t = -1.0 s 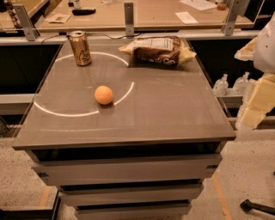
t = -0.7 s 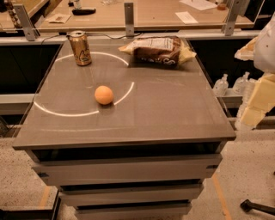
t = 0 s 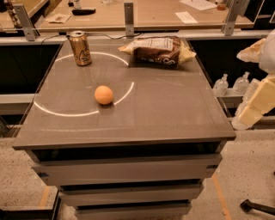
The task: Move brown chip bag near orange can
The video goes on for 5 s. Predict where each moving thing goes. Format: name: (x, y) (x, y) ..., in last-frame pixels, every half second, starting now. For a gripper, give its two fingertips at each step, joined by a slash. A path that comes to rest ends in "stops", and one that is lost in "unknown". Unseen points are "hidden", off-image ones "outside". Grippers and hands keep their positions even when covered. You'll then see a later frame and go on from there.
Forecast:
robot gripper: (235, 124)/(238, 56) (231, 117)/(238, 57) (225, 111)/(236, 57) (216, 107)/(234, 59) (211, 105)/(232, 61) (204, 102)/(229, 60) (191, 97)/(221, 59) (183, 91)/(217, 56) (177, 83)/(213, 53) (173, 74)/(207, 48) (167, 68)/(199, 43)

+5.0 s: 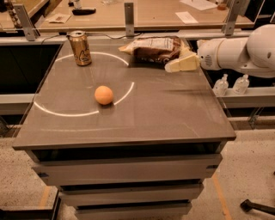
brown chip bag: (157, 51) (158, 50) (158, 50) (157, 49) (156, 49) (154, 49) (148, 50) (140, 53) (131, 56) (118, 57) (106, 58)
orange can: (80, 48) (80, 48) (80, 48) (80, 48) (80, 48) (80, 48) (80, 48) (80, 48) (80, 48) (80, 48) (74, 47)
robot gripper: (167, 68)/(199, 43) (166, 66)/(193, 42) (165, 64)/(187, 40) (166, 58)/(181, 38) (171, 45)/(175, 36) (170, 43)/(174, 36) (164, 45)/(167, 38) (154, 48)/(157, 41) (144, 51)/(147, 45) (131, 52)/(134, 45) (119, 52)/(123, 45)

